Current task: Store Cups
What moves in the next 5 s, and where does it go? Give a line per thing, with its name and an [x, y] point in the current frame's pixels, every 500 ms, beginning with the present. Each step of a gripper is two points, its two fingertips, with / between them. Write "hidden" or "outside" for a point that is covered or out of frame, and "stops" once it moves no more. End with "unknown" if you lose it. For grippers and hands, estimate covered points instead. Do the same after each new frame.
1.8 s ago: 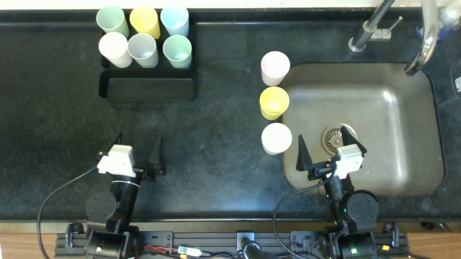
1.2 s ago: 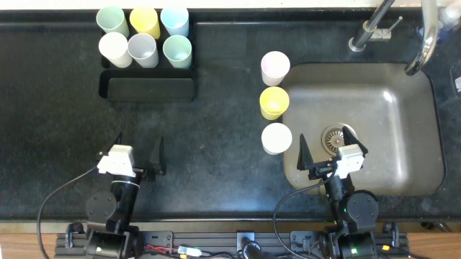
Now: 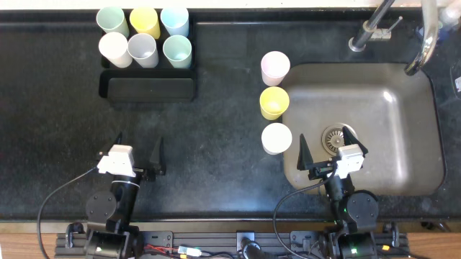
pink cup: [275, 68] [275, 68] [275, 68] [275, 68] [275, 68] [275, 68] [253, 66] [200, 59] [148, 53] [114, 56] [110, 73]
left gripper: [121, 132]/[161, 137] [146, 100]/[184, 106] [171, 68]/[207, 76] [210, 55]/[242, 62] [249, 66]/[273, 70] [256, 71]/[269, 73] [240, 69]/[244, 70] [186, 63]/[191, 64] [133, 57]/[138, 57] [101, 60]/[106, 60] [98, 78]/[103, 76]

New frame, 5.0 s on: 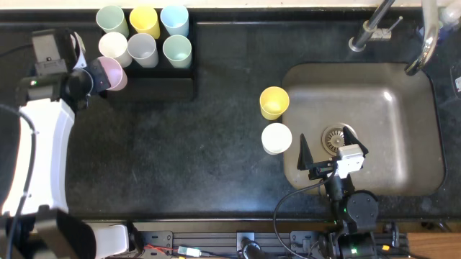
yellow cup: [274, 103] [274, 103] [274, 103] [274, 103] [274, 103] [274, 103] [274, 103] [273, 100] [226, 92] [166, 83] [142, 79]
left gripper: [98, 78]/[103, 76] [97, 79]/[102, 77] [95, 81]/[103, 78] [95, 75]/[115, 72] [130, 42]/[169, 41] [233, 82]/[262, 88] [258, 97]/[273, 102] [261, 97]/[267, 99] [215, 93]/[219, 94] [156, 89]/[160, 88] [133, 88]/[137, 86]

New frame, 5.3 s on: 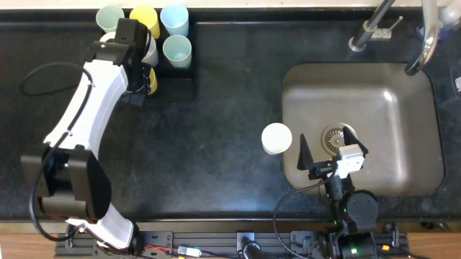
left gripper: [133, 88]/[137, 86] [130, 89]/[140, 86] [126, 91]/[143, 86] [71, 69]/[112, 69] [41, 61]/[99, 64] [98, 98]/[147, 104] [108, 107]/[155, 114] [114, 126]/[158, 132] [119, 130]/[160, 136] stops

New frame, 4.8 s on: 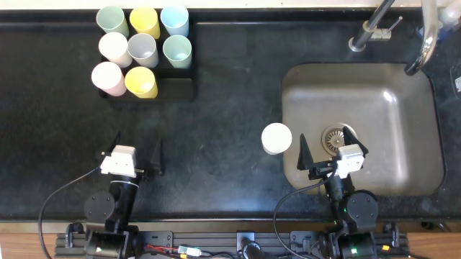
white cup: [277, 138] [277, 138] [277, 138] [277, 138] [277, 138] [277, 138] [277, 138] [275, 121] [273, 99] [215, 52] [172, 75]
right gripper: [302, 133]/[344, 127] [302, 133]/[345, 126] [303, 132]/[346, 126] [311, 135]/[356, 129] [309, 136]/[349, 132] [296, 135]/[327, 132] [284, 135]/[305, 132] [282, 118]/[296, 116] [284, 98]/[290, 97] [233, 58]/[239, 58] [185, 76]/[189, 76]

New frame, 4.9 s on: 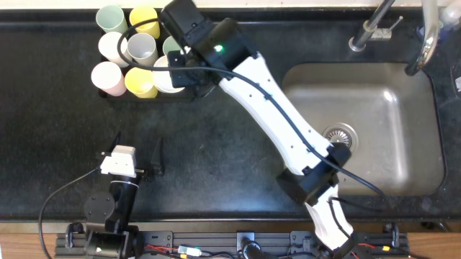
right gripper: [185, 76]/[189, 76] [185, 79]/[189, 79] [185, 77]/[189, 77] [185, 76]/[189, 76] [185, 76]/[189, 76] [185, 77]/[189, 77] [187, 78]/[191, 78] [184, 78]/[196, 78] [179, 77]/[199, 77] [172, 61]/[202, 59] [277, 55]/[333, 58]

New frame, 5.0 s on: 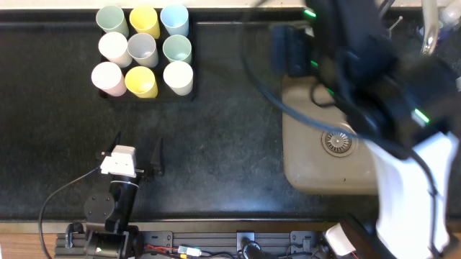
right gripper: [277, 55]/[333, 58] [312, 85]/[372, 82] [339, 109]/[401, 103] [335, 110]/[390, 108] [331, 112]/[381, 114] [328, 116]/[374, 119] [325, 120]/[367, 124] [321, 124]/[362, 128] [318, 127]/[358, 131] [318, 127]/[359, 131] [321, 127]/[363, 130]

